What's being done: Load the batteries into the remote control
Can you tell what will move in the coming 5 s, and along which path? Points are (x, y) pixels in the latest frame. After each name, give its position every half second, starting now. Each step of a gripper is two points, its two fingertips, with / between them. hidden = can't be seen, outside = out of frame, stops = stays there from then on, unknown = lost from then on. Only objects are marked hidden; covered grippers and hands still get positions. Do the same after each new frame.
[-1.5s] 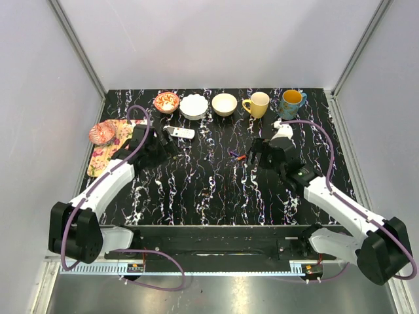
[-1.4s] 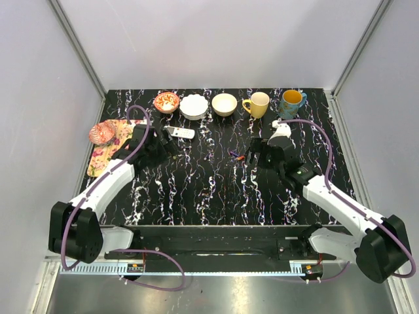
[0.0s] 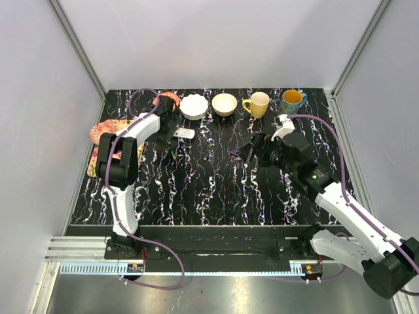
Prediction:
white remote control: (179, 132) (179, 132) (179, 132) (179, 132) (177, 136) (167, 121) (181, 178) (181, 189) (193, 177) (206, 164) (214, 157)
robot's left gripper: (169, 144)/(178, 127) (172, 141)/(179, 125) (171, 137)/(177, 124) (170, 138)/(176, 128) (168, 139)/(173, 131) (158, 123)/(164, 114) (175, 168)/(186, 167) (175, 179)/(186, 179) (189, 167)/(198, 166) (208, 152)/(211, 153) (213, 148)/(214, 149)
robot's right gripper: (236, 151)/(254, 151) (238, 156)/(255, 157) (238, 157)/(255, 158) (238, 157)/(255, 158) (241, 156)/(258, 157) (241, 157)/(259, 158) (240, 166)/(259, 165) (238, 173)/(256, 173) (230, 174)/(244, 173) (222, 167)/(227, 165) (221, 169)/(224, 166)

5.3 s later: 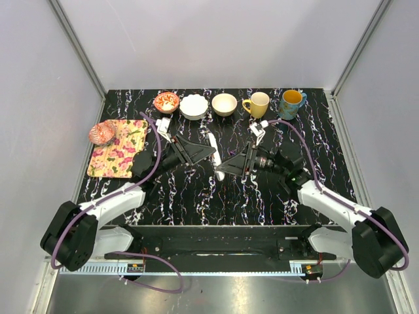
white remote control: (216, 156) (216, 156) (221, 154) (228, 162) (228, 162) (228, 162) (218, 157) (213, 154) (216, 155) (218, 157) (220, 159)
white battery cover: hidden hidden (225, 169) (232, 175) (232, 175) (231, 175) (221, 170) (217, 167) (220, 169) (222, 171) (223, 172)
robot's left gripper: (215, 147)/(215, 148) (216, 146)/(216, 147) (210, 142)/(216, 142) (209, 148)/(224, 146) (217, 157)/(231, 155) (225, 153)/(232, 152) (226, 150)/(230, 150) (213, 143)/(216, 142) (218, 145)/(221, 144) (219, 147)/(223, 146) (220, 151)/(224, 151)
robot's right gripper: (217, 167)/(219, 165) (214, 167)/(213, 166) (218, 165)/(221, 162) (226, 172)/(233, 169) (224, 172)/(232, 170) (225, 172)/(232, 169) (222, 172)/(235, 168) (220, 169)/(236, 164) (213, 168)/(229, 163) (216, 169)/(224, 166) (219, 171)/(227, 167)

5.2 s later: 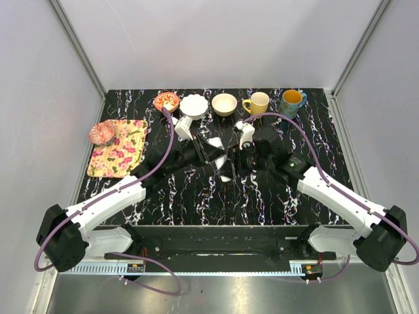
white remote control: (220, 159) (217, 158) (206, 154) (207, 153) (202, 155) (199, 156) (201, 158) (202, 159) stops
white battery cover: (224, 173) (222, 171) (214, 165) (215, 165) (210, 165) (207, 166) (209, 168) stops
robot's left gripper: (222, 152)/(224, 151) (218, 152)/(220, 151) (202, 142)/(203, 141) (207, 144)/(208, 144) (199, 147)/(201, 147) (199, 152)/(201, 152) (200, 152)/(203, 152) (200, 151)/(202, 151) (201, 152)/(204, 152) (203, 153)/(206, 153) (204, 155)/(207, 155)
robot's right gripper: (219, 172)/(227, 168) (219, 171)/(236, 163) (231, 168)/(246, 162) (225, 163)/(236, 162) (216, 163)/(224, 167) (212, 167)/(217, 171) stops

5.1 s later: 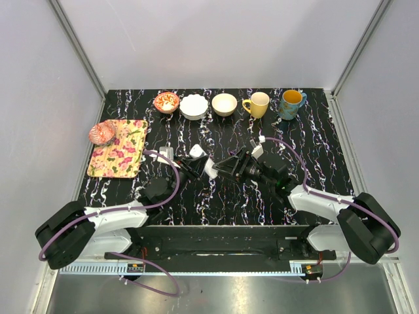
white remote control: (204, 161) (206, 162) (208, 164) (209, 166) (209, 167) (209, 167) (212, 171) (213, 173) (213, 174) (213, 175) (210, 169)
white battery cover: (211, 171) (212, 172) (213, 174) (214, 177) (214, 177) (214, 178) (216, 181) (218, 183) (218, 185) (219, 185) (238, 189)
robot's left gripper: (204, 155)/(207, 156) (205, 155)/(209, 156) (208, 157)/(211, 158) (209, 160)/(212, 161) (208, 160)/(211, 161) (208, 160)/(211, 161) (211, 164)/(214, 164) (212, 167)/(216, 167) (213, 167)/(216, 168) (213, 169)/(216, 170) (210, 163)/(213, 163)
robot's right gripper: (213, 166)/(218, 172) (217, 170)/(219, 173) (219, 173)/(221, 176) (219, 176)/(221, 178) (219, 176)/(221, 178) (219, 176)/(221, 178) (221, 179)/(224, 182) (223, 181)/(226, 184) (224, 183)/(227, 186) (225, 185)/(228, 188) (226, 177)/(232, 180)

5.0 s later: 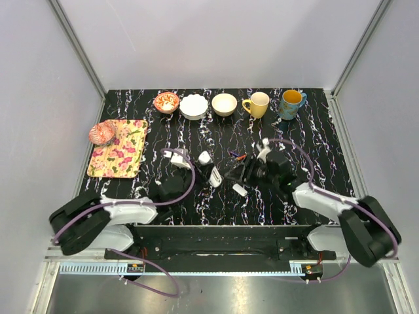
white remote control: (210, 169) (205, 173) (203, 186) (201, 186) (199, 190) (199, 190) (198, 191) (198, 191) (196, 187) stops
red-orange battery: (241, 158) hidden (241, 158) (241, 158) hidden hidden hidden hidden (251, 168) hidden (252, 166)
robot's left gripper: (210, 162)/(213, 162) (191, 164)/(193, 163) (205, 179)/(205, 178) (202, 178)/(203, 178) (202, 182)/(202, 182) (201, 182)/(202, 182) (201, 182)/(202, 182) (201, 182)/(202, 182) (196, 178)/(197, 178) (194, 179)/(195, 178) (193, 180)/(194, 179)
robot's right gripper: (226, 175)/(233, 178) (238, 168)/(251, 169) (245, 162)/(259, 164) (236, 160)/(253, 157) (236, 161)/(251, 157) (235, 159)/(247, 155) (237, 158)/(246, 156) (245, 164)/(254, 164) (249, 166)/(256, 171) (253, 164)/(258, 171) (253, 162)/(258, 170)

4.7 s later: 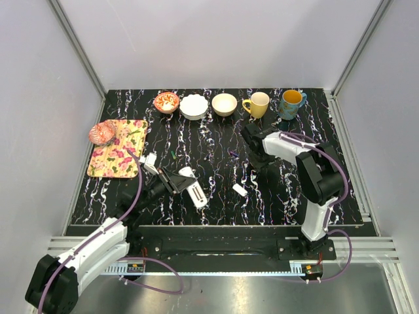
white remote control: (193, 187) (192, 189) (192, 189) (194, 190) (194, 190) (195, 191) (195, 191) (196, 190) (198, 187) (209, 179) (216, 178)
red-orange battery: hidden (252, 166) (252, 166) (252, 166) (252, 166) (252, 166) (252, 166) (252, 166) (248, 166) (233, 176) (225, 185)
robot's left gripper: (193, 179)/(195, 178) (193, 181)/(194, 180) (192, 180)/(194, 180) (194, 182)/(195, 181) (194, 182)/(196, 182) (194, 183)/(196, 182) (195, 183)/(197, 182) (196, 183)/(197, 182) (198, 179)/(200, 178) (210, 169)/(211, 168) (217, 170)/(218, 169)
robot's right gripper: (253, 163)/(258, 170) (251, 160)/(260, 172) (250, 160)/(264, 167) (249, 167)/(258, 164) (250, 166)/(255, 164) (250, 166)/(255, 164) (251, 168)/(255, 167) (252, 168)/(253, 168) (246, 163)/(246, 163) (235, 182)/(235, 182) (227, 188)/(227, 188)

